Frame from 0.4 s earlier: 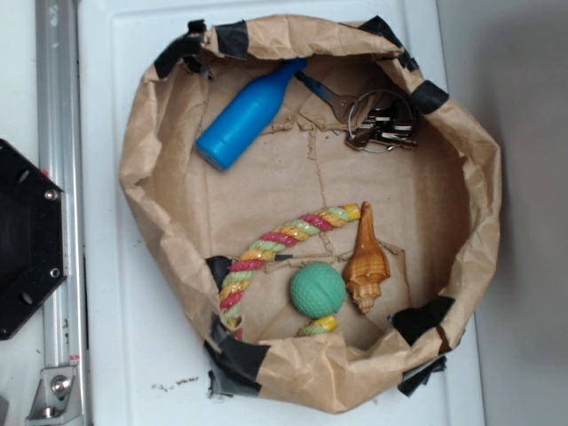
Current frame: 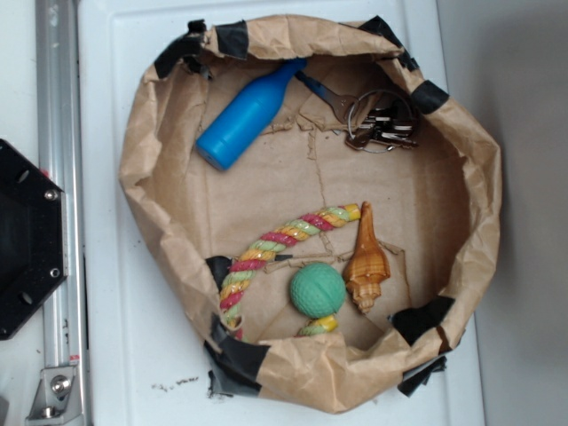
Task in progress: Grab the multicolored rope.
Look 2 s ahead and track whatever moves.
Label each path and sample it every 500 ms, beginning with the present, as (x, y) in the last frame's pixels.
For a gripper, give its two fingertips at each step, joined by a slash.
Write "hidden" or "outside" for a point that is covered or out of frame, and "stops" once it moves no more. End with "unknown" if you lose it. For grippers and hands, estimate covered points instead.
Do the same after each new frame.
robot's right gripper: outside (180, 149)/(232, 257) (219, 190)/(272, 264) (242, 238)/(281, 304) (242, 257)/(266, 299)

